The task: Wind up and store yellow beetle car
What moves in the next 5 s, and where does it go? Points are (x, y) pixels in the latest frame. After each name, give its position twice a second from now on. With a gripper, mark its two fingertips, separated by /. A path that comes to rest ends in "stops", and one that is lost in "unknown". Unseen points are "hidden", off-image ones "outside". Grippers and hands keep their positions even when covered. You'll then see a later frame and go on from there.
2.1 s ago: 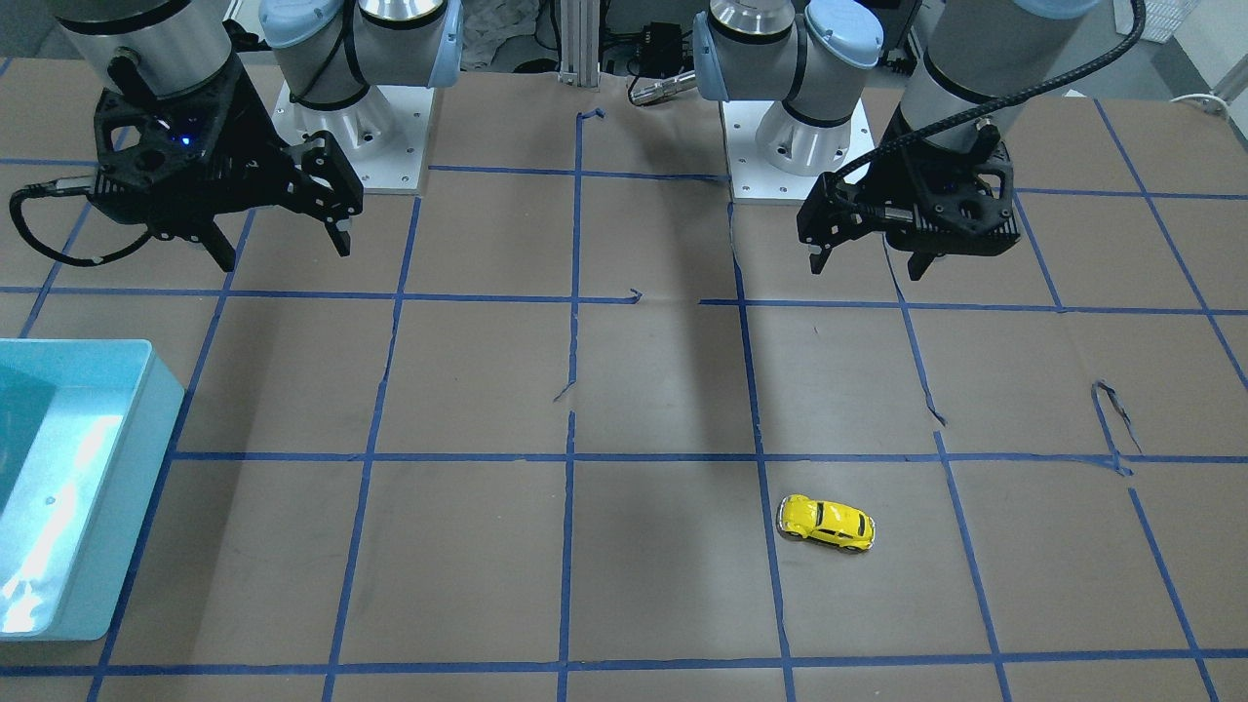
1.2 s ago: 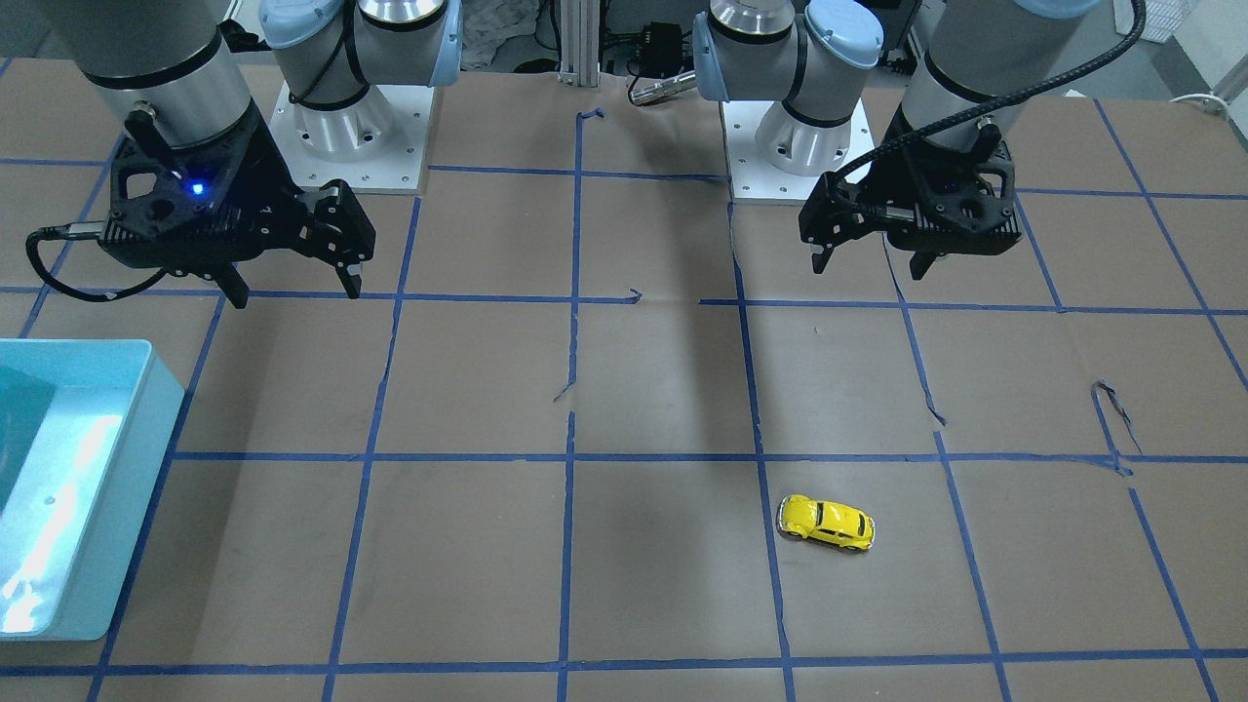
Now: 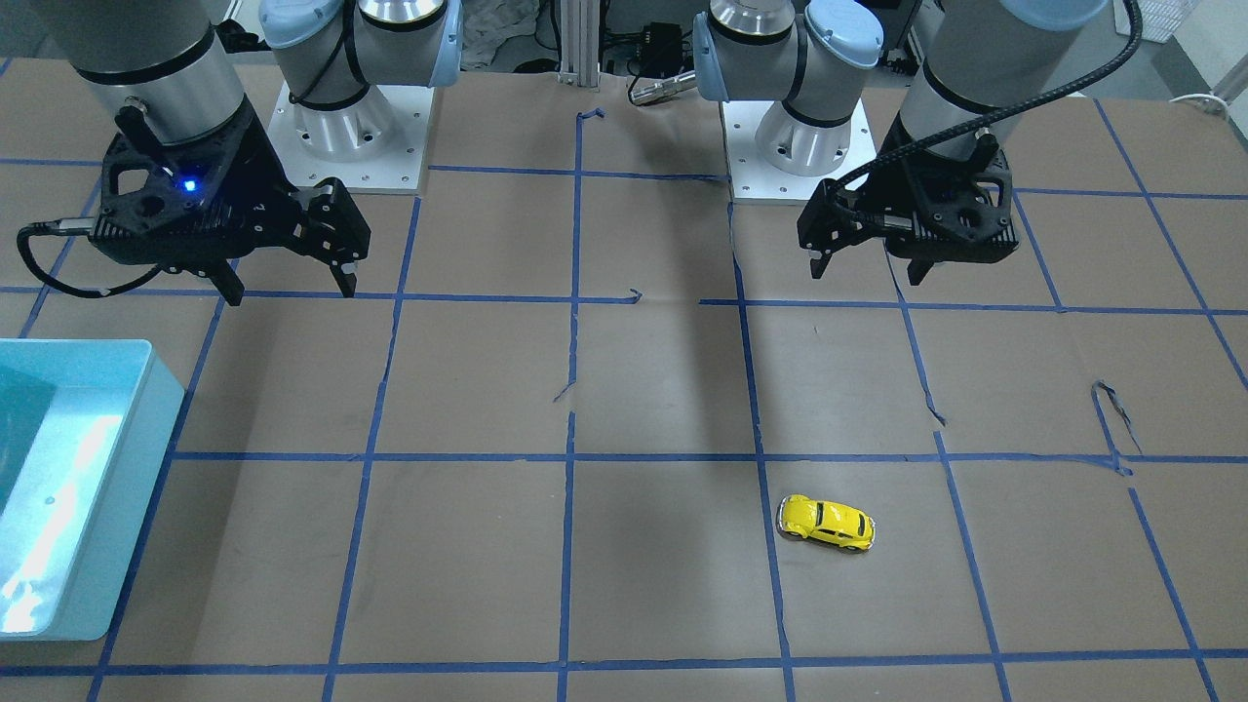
robot's left gripper: (904, 274)/(816, 269) (912, 274)/(824, 270) (913, 277)/(826, 274) (908, 292)/(826, 302) (896, 340)/(833, 377) (865, 378)/(832, 437) (842, 425)/(821, 489) (828, 461)/(810, 524) (828, 480)/(811, 543) (835, 492)/(824, 551) (812, 508)/(808, 539)

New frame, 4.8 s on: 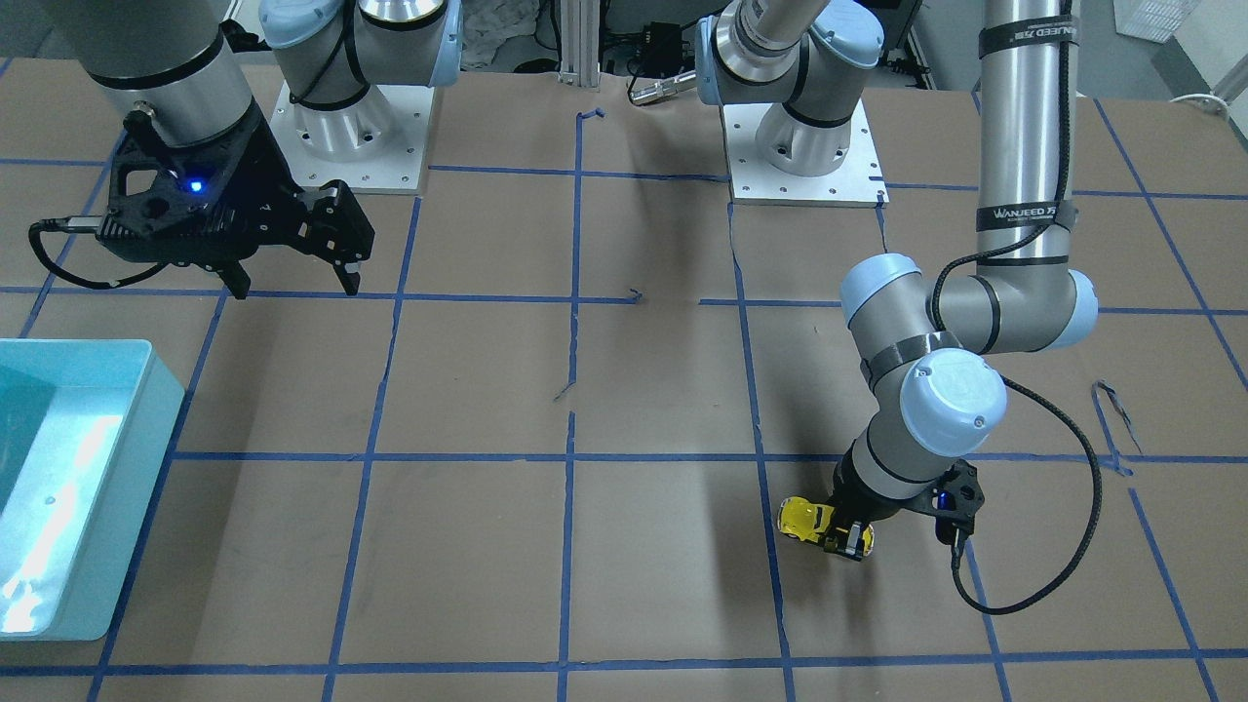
yellow beetle toy car: (827, 523) (798, 519) (770, 516) (752, 513) (764, 514) (781, 515) (801, 515) (819, 515) (822, 517) (825, 519) (759, 518)
robot's left gripper: (824, 508)/(819, 539) (787, 506)/(786, 539) (753, 496)/(757, 529) (750, 492)/(754, 525) (754, 494)/(759, 527) (776, 498)/(782, 531) (803, 498)/(809, 531) (816, 497)/(821, 530) (835, 497)/(839, 529) (845, 499)/(850, 532) (858, 488)/(869, 556)

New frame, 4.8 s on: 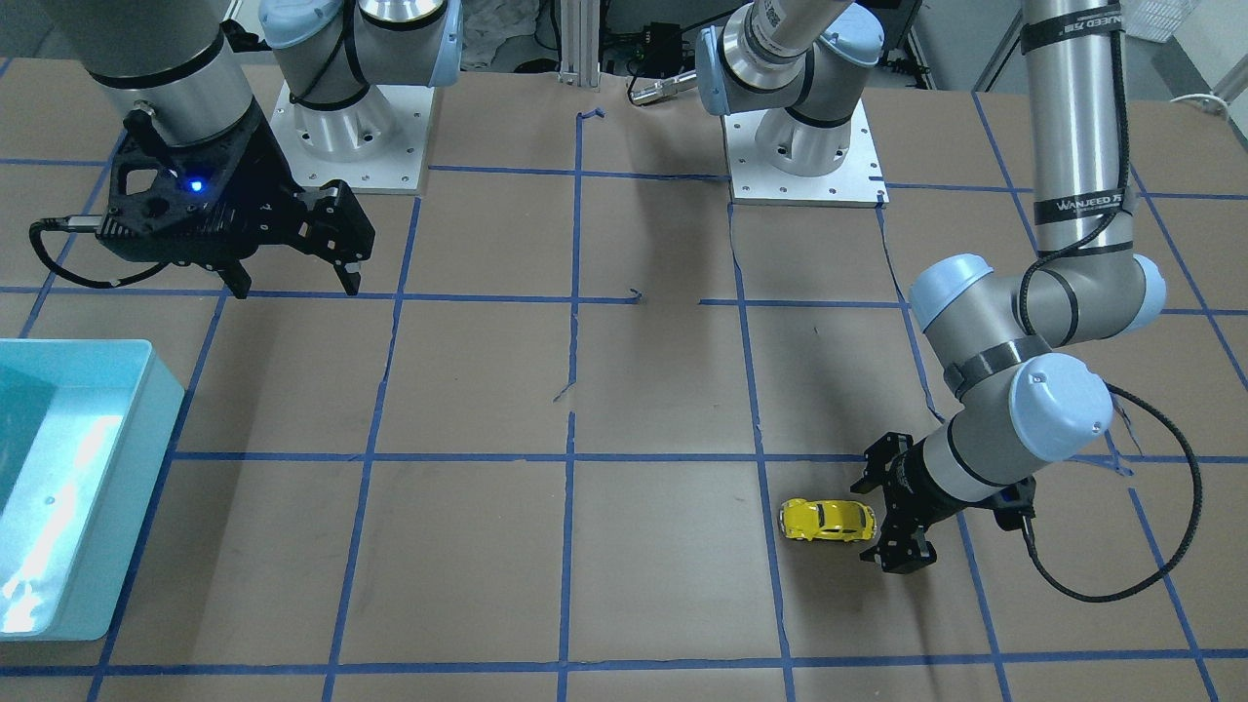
yellow beetle toy car: (827, 521) (645, 515) (457, 509) (260, 505) (201, 503) stops
robot's left gripper: (855, 494)/(864, 549) (864, 491)/(873, 556) (930, 468)/(902, 520) (961, 393)/(891, 433) (944, 316)/(859, 342) (946, 289)/(851, 295) (933, 274)/(837, 273) (909, 273)/(814, 270) (891, 270)/(797, 266) stops
robot's right gripper: (352, 287)/(252, 290) (353, 286)/(252, 290) (352, 287)/(252, 290) (348, 288)/(246, 291) (343, 294)/(241, 297) (337, 323)/(242, 311) (293, 440)/(238, 385) (208, 488)/(193, 414) (203, 498)/(210, 422) (199, 517)/(209, 445) (199, 535)/(210, 467)

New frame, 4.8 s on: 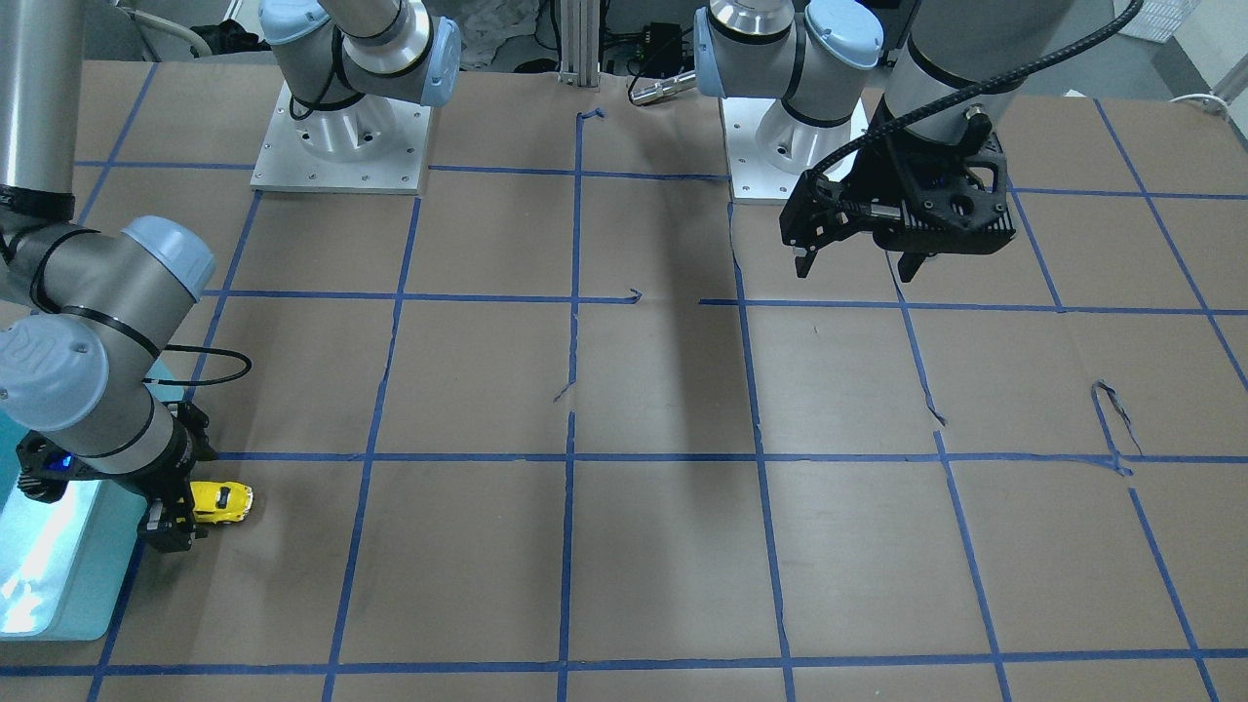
yellow beetle toy car: (201, 503) (198, 505) (195, 506) (179, 493) (128, 476) (67, 477) (57, 485) (46, 494) stops
robot's right gripper: (198, 532)/(209, 461) (201, 534)/(211, 477) (205, 522)/(211, 489) (175, 510)/(183, 475) (137, 492)/(144, 453) (31, 497)/(41, 459) (7, 498)/(19, 461) (10, 493)/(21, 455) outside (4, 424)/(14, 340) (150, 338)/(91, 278)

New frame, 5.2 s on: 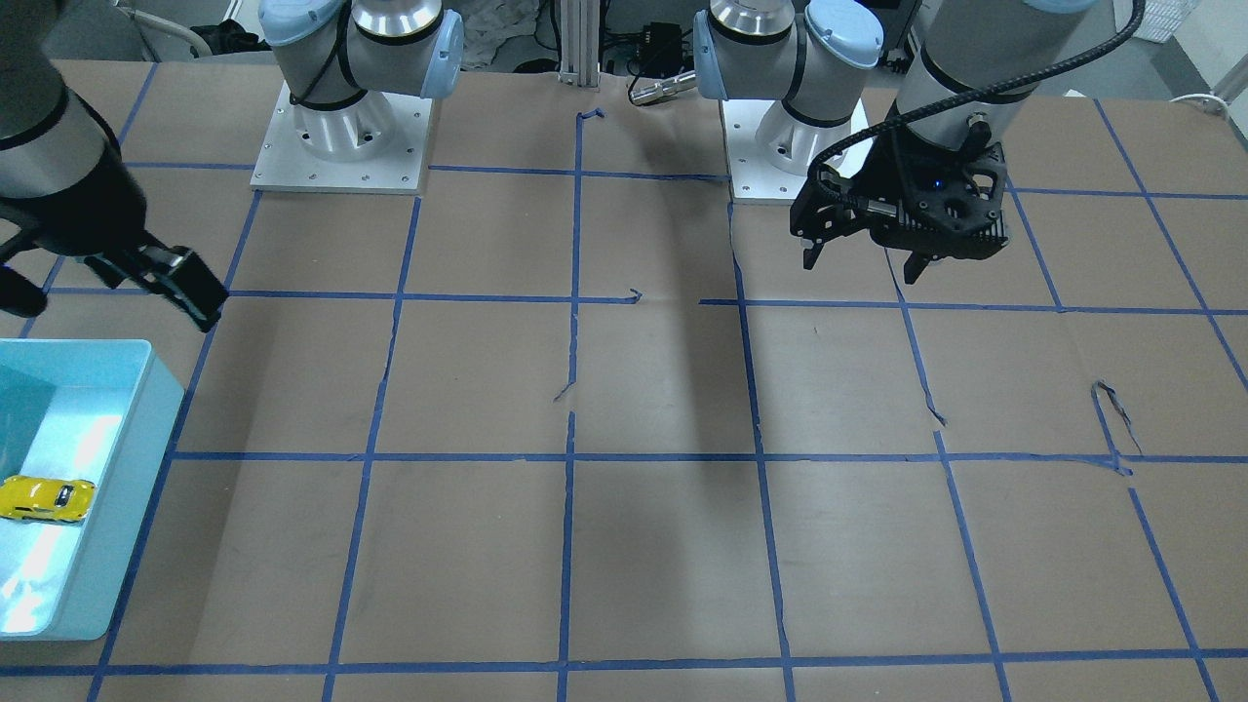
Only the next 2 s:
robot's right gripper: (205, 323)/(123, 281) (353, 291)/(252, 279) (357, 261)/(250, 257) (337, 271)/(225, 273) (334, 274)/(222, 277)

